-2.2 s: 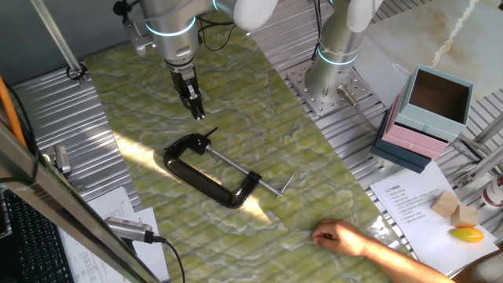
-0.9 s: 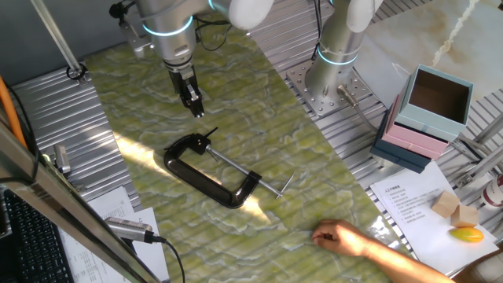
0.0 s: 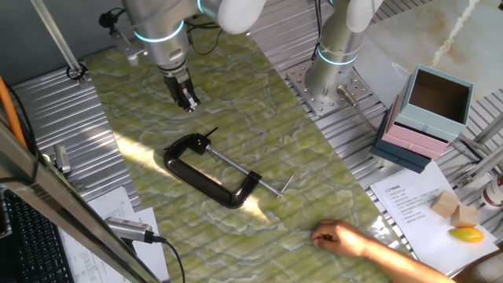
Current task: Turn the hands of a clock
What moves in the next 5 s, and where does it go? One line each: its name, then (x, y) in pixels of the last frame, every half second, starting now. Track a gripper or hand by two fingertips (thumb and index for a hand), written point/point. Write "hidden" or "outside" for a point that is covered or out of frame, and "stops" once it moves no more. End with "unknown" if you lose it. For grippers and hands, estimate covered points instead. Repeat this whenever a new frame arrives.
black robot gripper: (189, 112)/(194, 109) (184, 117)/(189, 114) (181, 125)/(185, 123) (177, 133)/(181, 131) (174, 141)/(178, 138) (170, 145)/(174, 142) (171, 146)/(175, 143) (175, 150)/(179, 148) (179, 151)/(183, 148) (185, 150)/(189, 146) (182, 145)/(186, 142)
human hand on the left: outside outside outside outside (178, 85)/(113, 81) (164, 88)/(122, 97) (167, 88)/(126, 93) (172, 92)/(129, 95) (175, 92)/(132, 96) (180, 92)/(137, 96) (176, 86)/(132, 90)

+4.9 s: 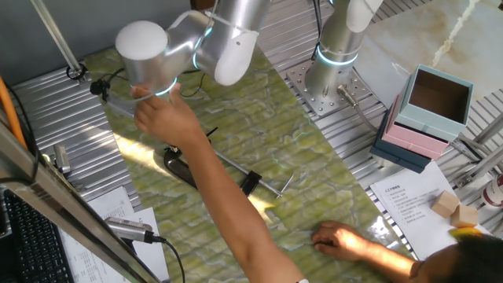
black robot gripper: (183, 144)/(187, 141) (180, 151)/(184, 147) (176, 157)/(180, 154) (177, 157)/(181, 154) (177, 157)/(181, 154) (177, 157)/(181, 154) (177, 156)/(181, 153) (177, 156)/(181, 152) (176, 155)/(180, 152) (174, 152)/(178, 149) (173, 151)/(177, 148)
human hand on the left: (177, 84)/(133, 88) (173, 93)/(129, 97) (168, 101)/(125, 106) (167, 101)/(126, 105) (165, 101)/(126, 104) (167, 104)/(130, 106) (172, 110)/(139, 112) (177, 115)/(145, 118) outside outside outside

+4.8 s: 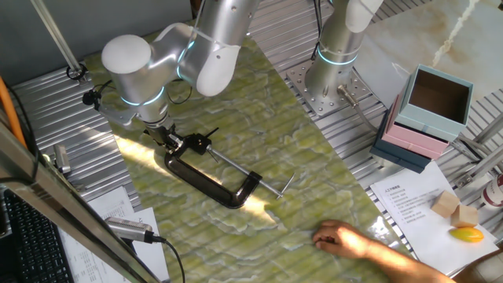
long black clock hand: (182, 145) (182, 144) (182, 143) (183, 141) (183, 140) (184, 139) (186, 137) (188, 135) (190, 134) (192, 133) (194, 132)
black robot gripper: (174, 152)/(178, 149) (173, 150)/(177, 147) (172, 150)/(176, 147) (171, 147)/(175, 144) (172, 146)/(176, 143) (173, 143)/(177, 140) (175, 140)/(179, 137) (178, 138)/(182, 135) (181, 135)/(185, 132) (184, 133)/(188, 130) (188, 130)/(191, 127)
human hand on the right: (316, 244)/(313, 240) (324, 235)/(318, 229) stops

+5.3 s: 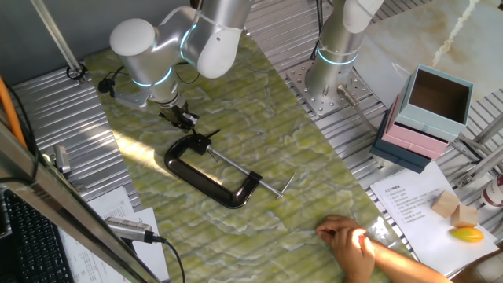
long black clock hand: (195, 131) (196, 130) (197, 130) (198, 129) (199, 129) (201, 129) (203, 128) (204, 128) (206, 128) stops
black robot gripper: (189, 129)/(193, 126) (192, 128)/(196, 125) (193, 127)/(197, 124) (195, 126)/(199, 122) (197, 125)/(201, 122) (198, 125)/(202, 121) (201, 124)/(205, 121) (203, 125)/(207, 122) (205, 125)/(209, 122) stops

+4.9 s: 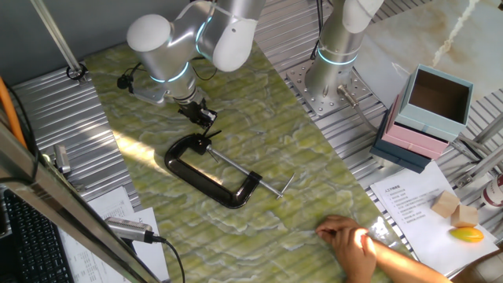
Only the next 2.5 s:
black robot gripper: (207, 126)/(211, 123) (208, 126)/(212, 123) (197, 126)/(201, 123) (170, 123)/(174, 120) (162, 127)/(167, 124) (157, 130)/(162, 129)
human hand on the left: (322, 233)/(337, 229) (324, 235)/(340, 230) (336, 237)/(343, 228) (329, 226)/(330, 213) stops
human hand on the right: (321, 237)/(316, 231) (320, 234)/(321, 228) (326, 227)/(327, 222) (334, 222)/(332, 212) stops

